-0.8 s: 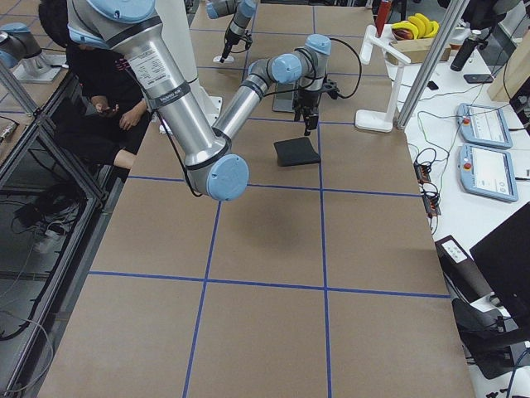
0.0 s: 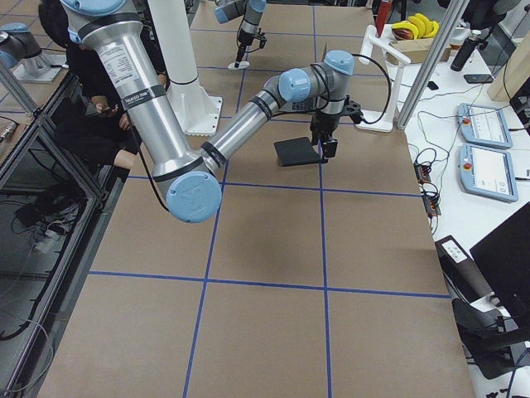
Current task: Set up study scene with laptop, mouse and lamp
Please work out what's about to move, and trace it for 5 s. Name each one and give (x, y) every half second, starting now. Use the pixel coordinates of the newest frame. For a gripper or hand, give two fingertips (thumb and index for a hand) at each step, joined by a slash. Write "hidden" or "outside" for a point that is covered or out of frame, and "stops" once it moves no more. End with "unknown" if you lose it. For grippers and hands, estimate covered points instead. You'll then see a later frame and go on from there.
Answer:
white computer mouse: (238, 66) (250, 74) (261, 83) (271, 94) (280, 107) (288, 118) (292, 127) (294, 135) (296, 144) stops
hand on the right: (120, 123)/(123, 129) (123, 122)/(124, 128) (126, 121)/(126, 127) (125, 122)/(125, 127) (121, 122)/(123, 128) (120, 123)/(123, 129) (120, 123)/(123, 129) (120, 123)/(123, 129) (120, 123)/(123, 129) (117, 116)/(119, 124) (114, 110)/(115, 118)
robot's left gripper: (237, 63)/(236, 68) (250, 68)/(248, 74) (260, 78)/(258, 84) (270, 92)/(268, 99) (279, 103)/(277, 111) (287, 116)/(286, 124) (293, 122)/(292, 130) (296, 128)/(295, 135) (295, 130)/(294, 138) (294, 122)/(291, 133) (293, 86)/(288, 96)
robot's right gripper: (314, 147)/(323, 163) (312, 160)/(321, 178) (312, 182)/(320, 203) (315, 200)/(322, 224) (311, 206)/(317, 231) (308, 209)/(314, 235) (307, 211)/(312, 237) (305, 213)/(310, 238) (306, 212)/(311, 238) (311, 206)/(316, 232) (313, 204)/(317, 229)

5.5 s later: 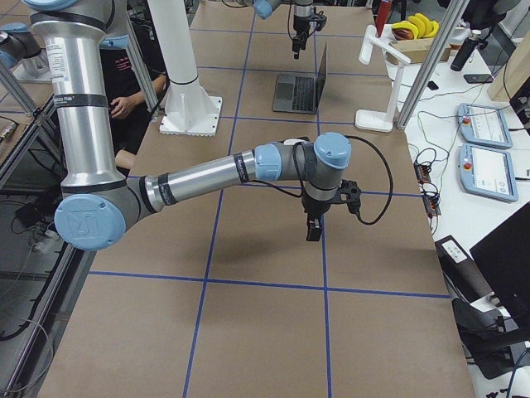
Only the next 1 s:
robot's left gripper: (303, 50)/(296, 58) (317, 12)/(311, 20) outside/(306, 3)
robot's right gripper: (307, 213)/(310, 239) (303, 218)/(304, 244) (300, 222)/(301, 248)

